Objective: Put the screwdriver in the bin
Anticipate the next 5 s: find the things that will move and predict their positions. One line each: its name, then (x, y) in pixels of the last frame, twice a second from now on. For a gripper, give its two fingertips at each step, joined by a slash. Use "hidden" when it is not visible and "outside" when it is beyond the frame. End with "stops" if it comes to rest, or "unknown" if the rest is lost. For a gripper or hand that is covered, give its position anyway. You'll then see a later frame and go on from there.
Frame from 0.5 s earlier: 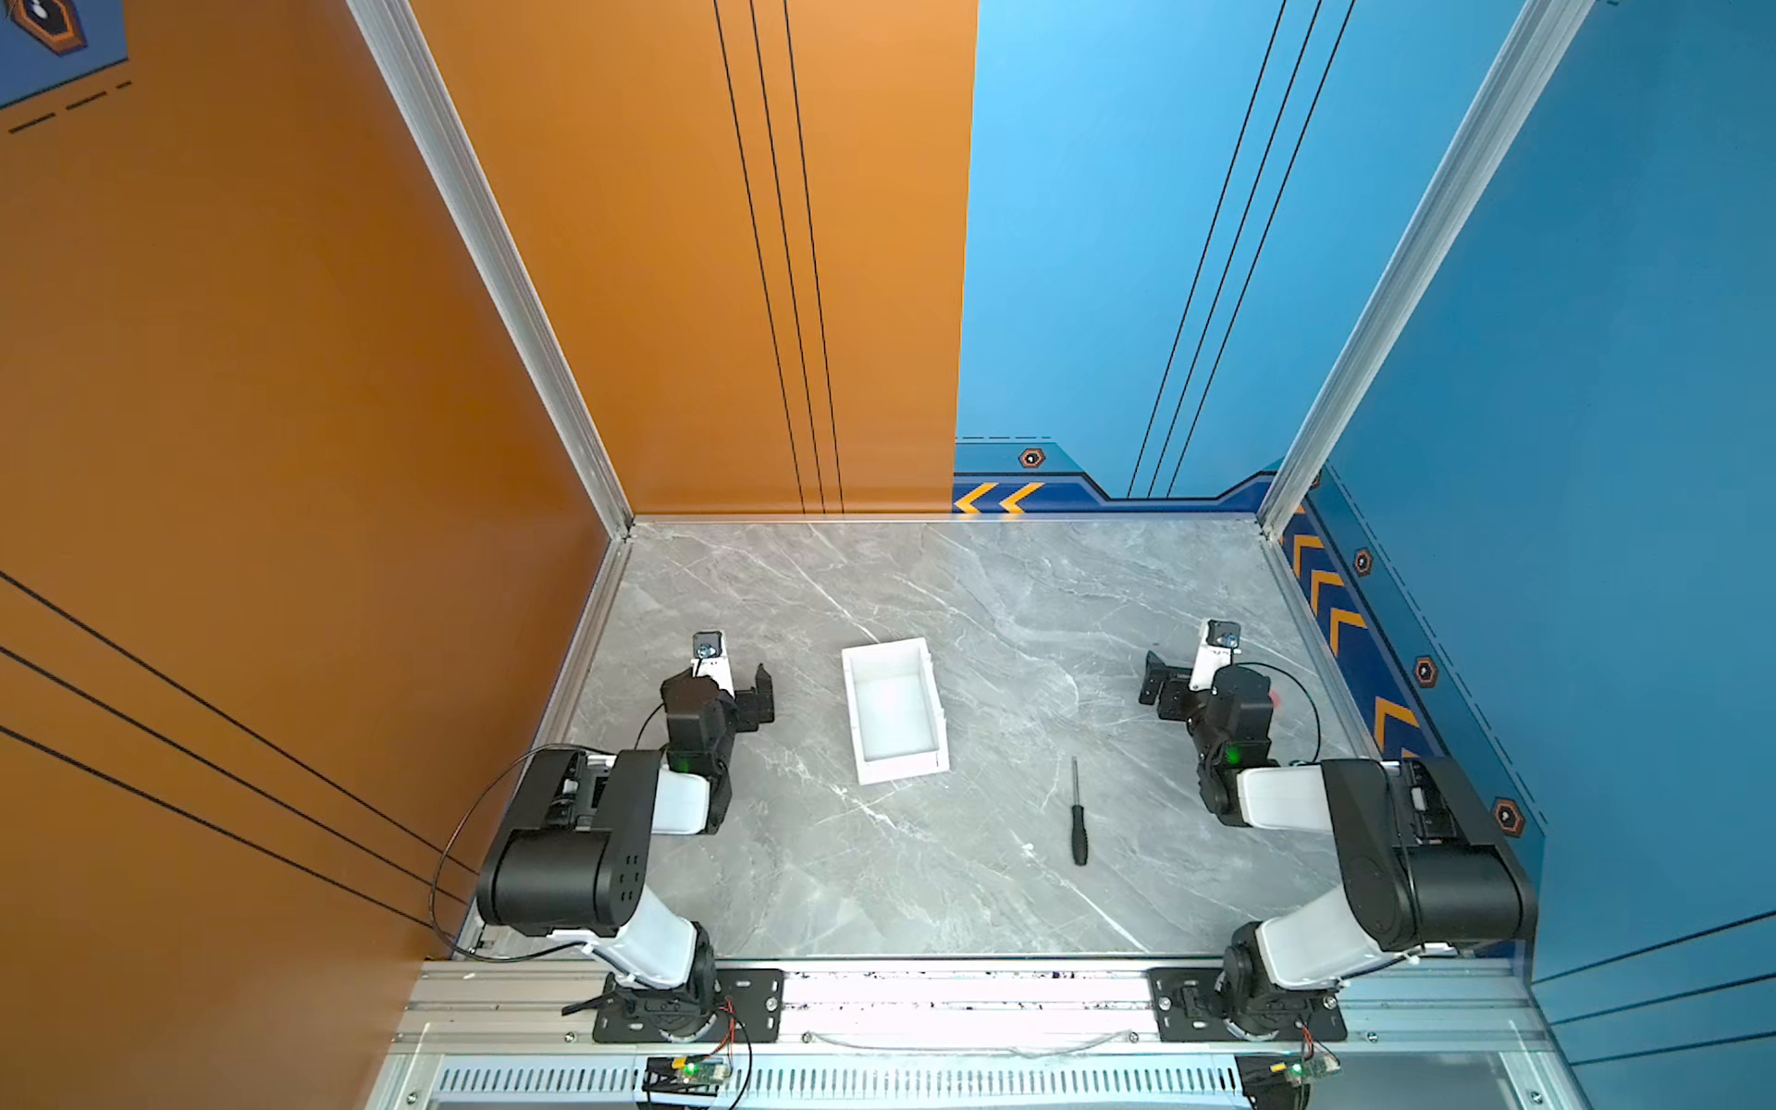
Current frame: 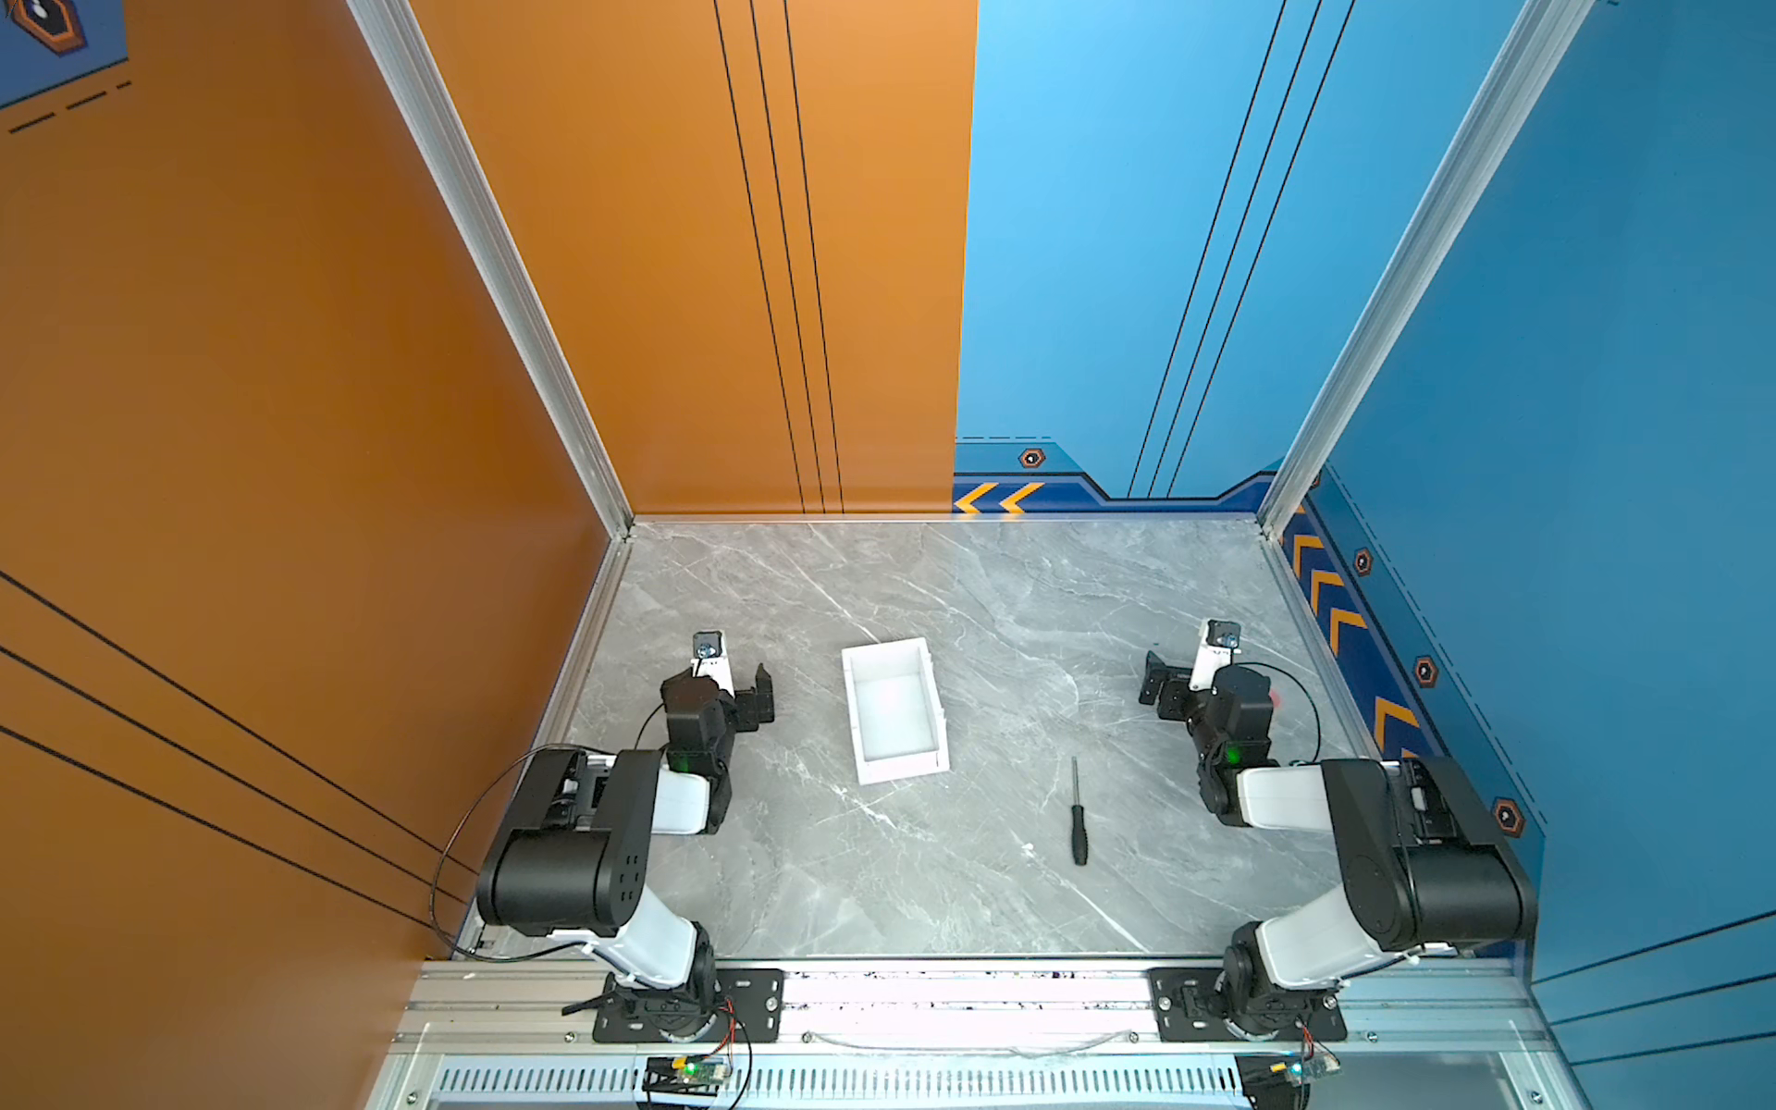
left gripper: (763, 663)/(685, 669) (766, 661)/(688, 666) (768, 658)/(691, 664) (787, 634)/(742, 662) (810, 619)/(796, 669) (819, 650)/(800, 700) (821, 655)/(803, 705) stops
right gripper: (1152, 652)/(1227, 663) (1152, 652)/(1227, 663) (1152, 652)/(1227, 663) (1166, 659)/(1211, 645) (1165, 683)/(1179, 641) (1099, 759)/(1120, 721) (1057, 815)/(1104, 815) (1064, 847)/(1103, 847) (1058, 849)/(1095, 849) (1057, 849)/(1087, 849) (1044, 820)/(1065, 820)

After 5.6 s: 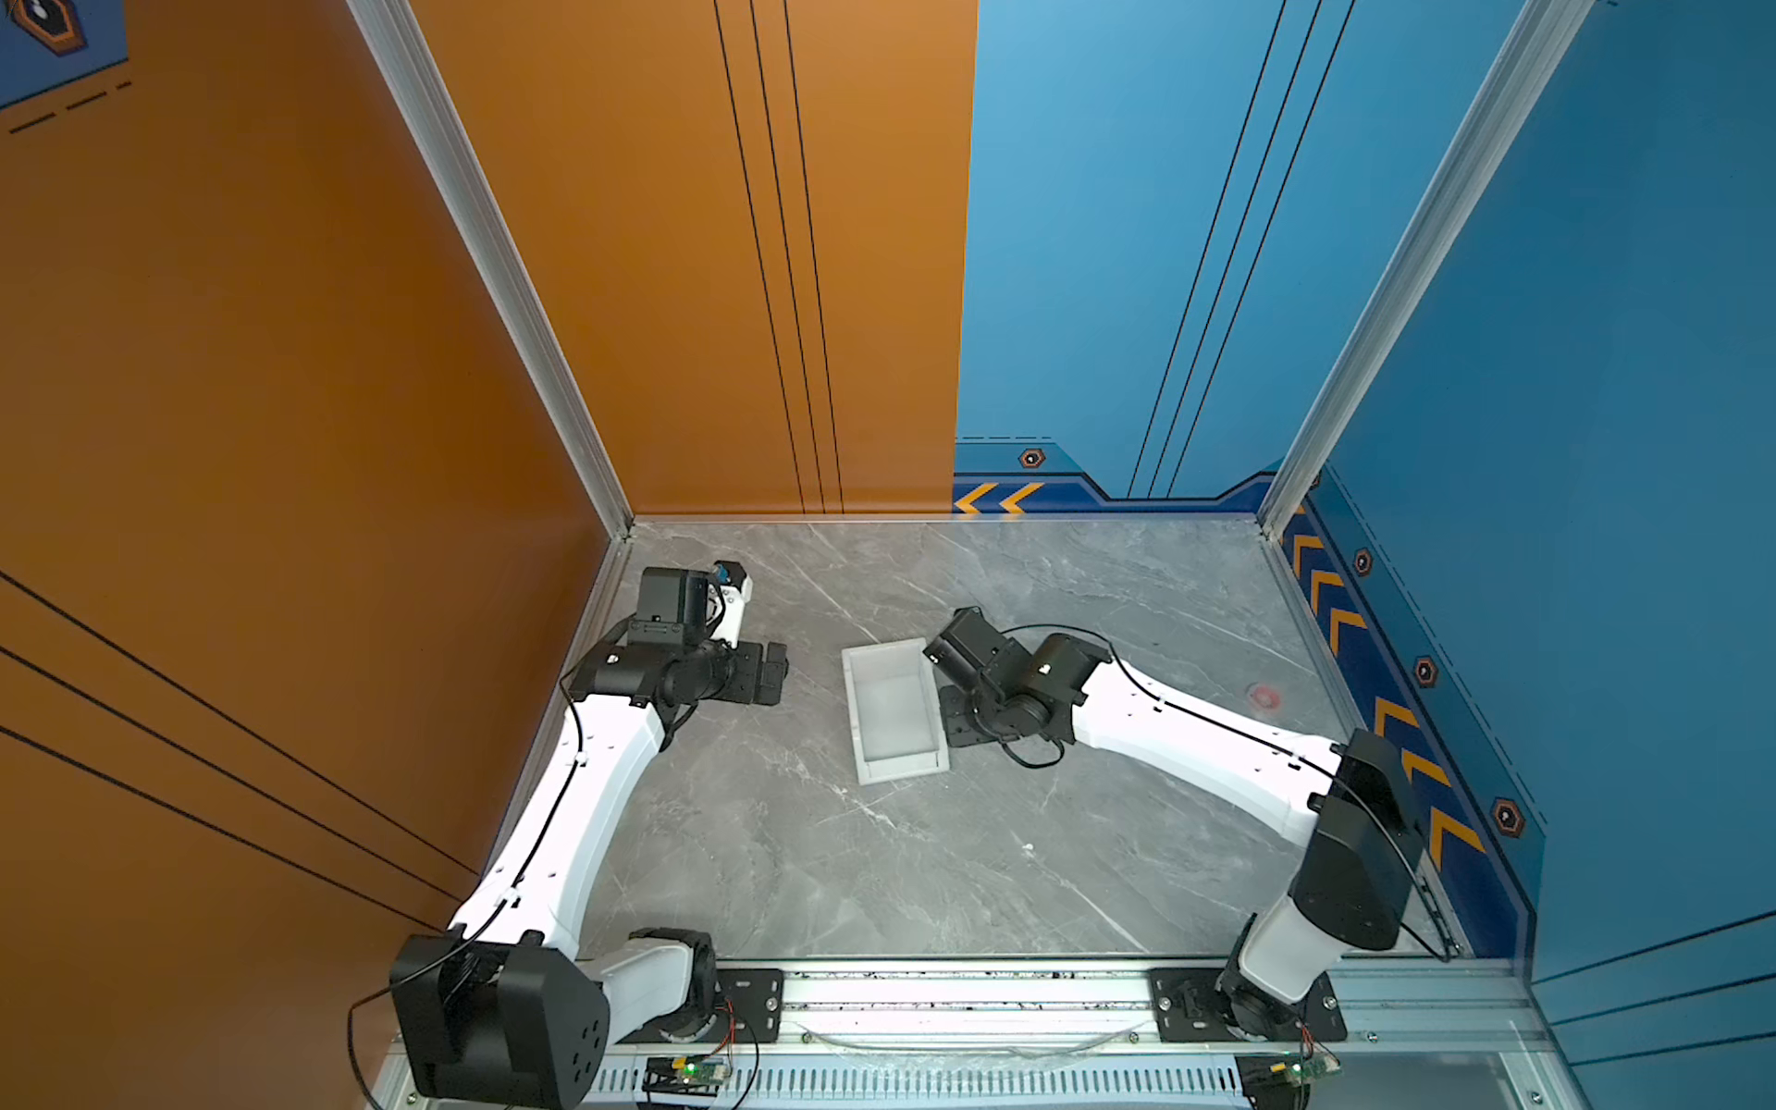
left gripper: (785, 649)/(777, 702) (783, 644)/(774, 699) (780, 644)/(771, 699) (783, 644)/(774, 699) (783, 644)/(774, 699) (783, 644)/(774, 699) (774, 637)/(769, 691) (759, 656)/(761, 705) (753, 673)/(726, 707) (755, 674)/(674, 688) (759, 663)/(681, 673)
right gripper: (952, 738)/(968, 735) (899, 738)/(916, 733) (885, 744)/(902, 738) (880, 741)/(899, 733) (880, 743)/(908, 730) (880, 739)/(919, 723) (912, 697)/(924, 660) (1019, 673)/(1021, 624) (1113, 668)/(1143, 644) (1174, 663)/(1240, 677) (1158, 657)/(1229, 668)

